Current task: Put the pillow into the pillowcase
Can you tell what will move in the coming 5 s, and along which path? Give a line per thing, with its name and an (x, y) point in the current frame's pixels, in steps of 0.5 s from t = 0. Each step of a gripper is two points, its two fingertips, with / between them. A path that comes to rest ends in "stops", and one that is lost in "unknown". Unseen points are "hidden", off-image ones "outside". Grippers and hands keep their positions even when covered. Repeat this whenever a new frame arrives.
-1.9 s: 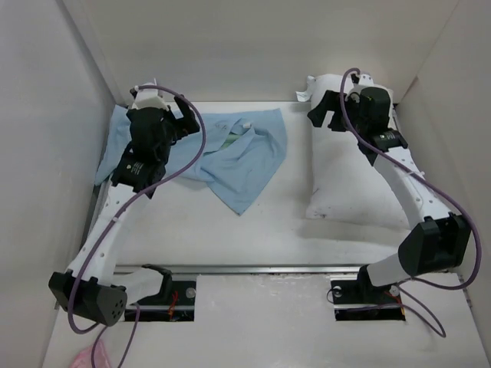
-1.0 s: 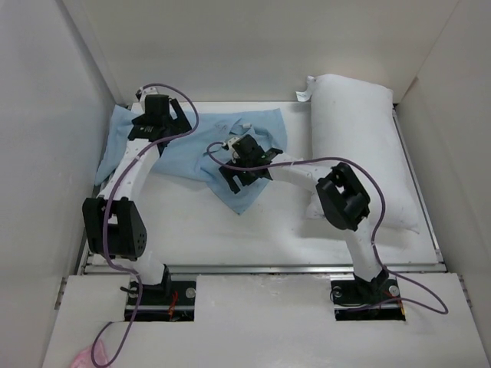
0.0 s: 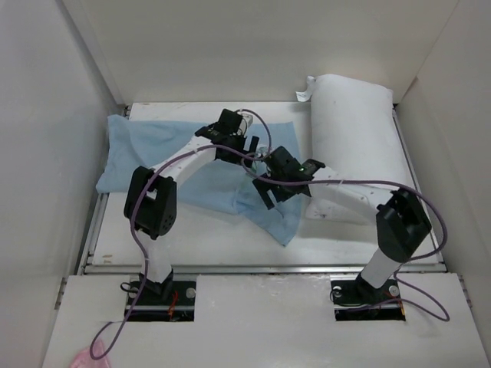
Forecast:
white pillow: (357, 152) (357, 152) (357, 152) (357, 153) (346, 165) (326, 184) (325, 180) (318, 182) (313, 182) (313, 182) (309, 185)
light blue pillowcase: (209, 168) (209, 168) (209, 168) (209, 167) (209, 167) (207, 166) (207, 166) (196, 168) (194, 170) stops
robot's left gripper: (226, 158)/(250, 165) (225, 173)/(249, 180) (234, 163)/(235, 163) (229, 146)/(230, 147) (230, 140)/(232, 140) (228, 134)/(229, 134) (229, 142)/(230, 142) (236, 127)/(237, 127) (226, 140)/(227, 140) (222, 138)/(224, 138) (227, 137)/(228, 137)
robot's right gripper: (268, 203)/(289, 190) (321, 119)/(348, 121) (343, 80)/(367, 85) (339, 97)/(339, 97) (331, 103)/(331, 103) (283, 142)/(283, 142) (290, 132)/(290, 132) (259, 149)/(259, 149) (247, 159)/(263, 147) (259, 107)/(276, 101) (258, 136)/(258, 136)

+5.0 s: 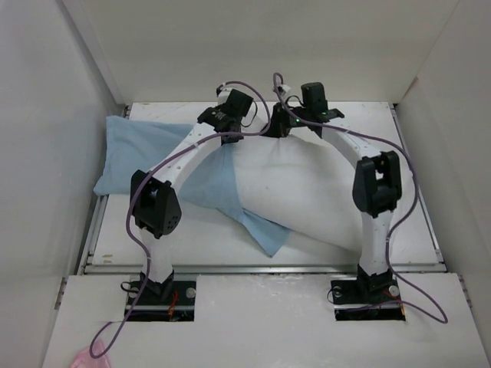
white pillow: (309, 186) (301, 197) (296, 200) (289, 195) (295, 183) (295, 181) (293, 180) (281, 170) (272, 163) (268, 164) (272, 173)
light blue pillowcase: (193, 171) (186, 173) (184, 174) (189, 169) (208, 147) (211, 143) (211, 143) (203, 140) (194, 144) (187, 150) (182, 157)
robot's left gripper: (226, 137)/(228, 137) (223, 117)/(224, 117) (234, 122)/(235, 122) (257, 134)/(259, 134) (241, 154)/(269, 159) (184, 170)/(212, 160) (208, 192)/(220, 188) (233, 179)/(234, 179) (261, 180)/(262, 180) (240, 179)/(264, 180) (201, 130)/(232, 125)
robot's right gripper: (259, 135)/(259, 135) (244, 156)/(244, 156) (234, 163)/(234, 163) (230, 140)/(230, 140) (258, 113)/(264, 113) (284, 120)/(305, 112) (245, 189)/(258, 167) (246, 146)/(246, 146) (242, 119)/(242, 118) (235, 132)/(250, 129) (265, 117)/(285, 108)

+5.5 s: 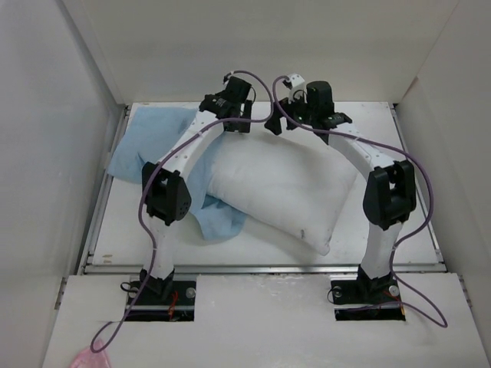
white pillow: (276, 182) (275, 180) (274, 181) (272, 189) (275, 192) (281, 196) (279, 194) (282, 188) (285, 186) (291, 184) (294, 180)
light blue pillowcase: (177, 163) (177, 163) (185, 157) (224, 131) (247, 132) (248, 136) (239, 139) (244, 126) (250, 125) (258, 132) (263, 132)
robot's left gripper: (211, 126)/(238, 129) (198, 127)/(209, 127) (213, 117)/(215, 117) (257, 108)/(259, 108) (270, 137)/(271, 138) (270, 120)/(272, 121) (275, 122)/(276, 122) (296, 153)/(297, 154) (290, 176)/(291, 177) (271, 138)/(296, 150) (205, 152)/(232, 150)
robot's right gripper: (265, 125)/(282, 115) (264, 126)/(280, 115) (254, 143)/(254, 143) (258, 131)/(258, 131) (266, 136)/(274, 132) (284, 143)/(304, 137) (275, 141)/(275, 141) (284, 126)/(284, 126) (297, 129)/(297, 129) (293, 122)/(311, 127) (323, 147)/(351, 148)

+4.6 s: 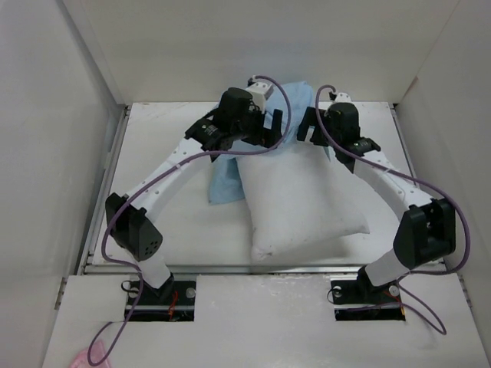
white pillow: (293, 182) (295, 179) (295, 179) (295, 175) (294, 160) (273, 146) (276, 149) (270, 157) (260, 166) (250, 168) (229, 173)
light blue pillowcase: (259, 133) (264, 132) (268, 132) (272, 132) (266, 117) (252, 102) (248, 116) (238, 125) (229, 145) (229, 144) (229, 140)
robot's left gripper: (256, 130)/(282, 139) (200, 168)/(225, 164) (216, 172)/(239, 172) (233, 169)/(234, 169) (262, 162)/(263, 163) (264, 164)/(265, 165) (241, 183)/(242, 183) (244, 181)/(270, 186) (224, 132)/(256, 135) (255, 151)/(282, 160) (237, 148)/(266, 153)
robot's right gripper: (298, 130)/(320, 133) (309, 148)/(337, 142) (249, 181)/(271, 166) (263, 170)/(267, 169) (288, 115)/(288, 115) (285, 106)/(285, 106) (272, 102)/(273, 102) (253, 128)/(272, 120) (289, 139)/(312, 130) (293, 156)/(310, 156) (260, 168)/(273, 164)

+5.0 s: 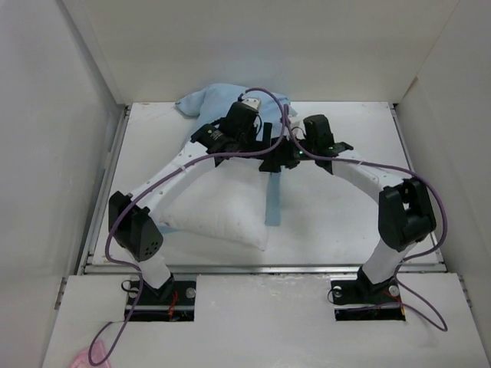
white pillow: (229, 173) (229, 172) (233, 163) (238, 145) (254, 141) (258, 150) (263, 154) (268, 145) (274, 139) (274, 149) (277, 151)
light blue pillowcase: (229, 140) (230, 140) (233, 136) (242, 134) (267, 146) (276, 149) (278, 148) (277, 148) (277, 146) (283, 141) (288, 137)
robot's left gripper: (237, 148)/(266, 153) (227, 178)/(256, 184) (241, 175)/(243, 176) (244, 134)/(246, 135) (259, 133)/(261, 133) (238, 152)/(267, 152) (236, 178)/(259, 181) (255, 162)/(257, 162) (274, 125)/(276, 125) (243, 152)/(270, 148) (177, 167)/(202, 151)
robot's right gripper: (260, 168)/(273, 163) (290, 165)/(305, 165) (271, 175)/(286, 173) (279, 156)/(279, 156) (299, 185)/(299, 185) (297, 182)/(312, 175) (270, 167)/(286, 156) (276, 146)/(276, 146) (278, 131)/(278, 131) (273, 155)/(278, 149) (258, 189)/(263, 174)

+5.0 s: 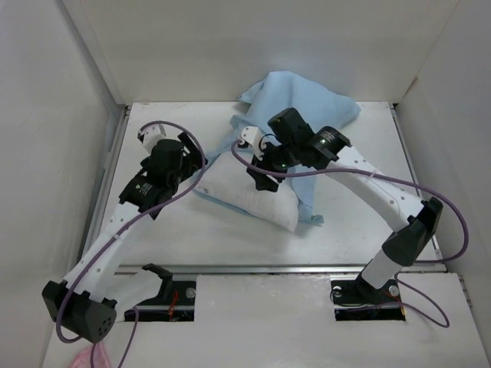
white pillow: (277, 151) (277, 151) (283, 131) (290, 119) (295, 119) (297, 127) (292, 134) (293, 135) (295, 136) (298, 132) (301, 129)
light blue pillowcase: (288, 136) (288, 136) (290, 137) (290, 134) (298, 134) (290, 137) (279, 143) (286, 146) (293, 148) (300, 146) (305, 143)
robot's left gripper: (176, 170)/(201, 154) (163, 190)/(184, 170) (169, 187)/(190, 170) (220, 171)/(239, 162) (257, 148)/(266, 144) (209, 143)/(210, 142) (175, 166)/(176, 165) (170, 150)/(171, 149) (181, 159)/(203, 150) (214, 174)/(237, 166) (234, 166)/(242, 162)
robot's right gripper: (256, 188)/(261, 172) (230, 195)/(237, 170) (245, 147)/(245, 147) (256, 99)/(257, 98) (264, 95)/(265, 94) (261, 114)/(262, 114) (246, 138)/(247, 137) (237, 137)/(238, 136) (241, 138)/(242, 137) (245, 124)/(246, 124) (249, 119)/(250, 118)

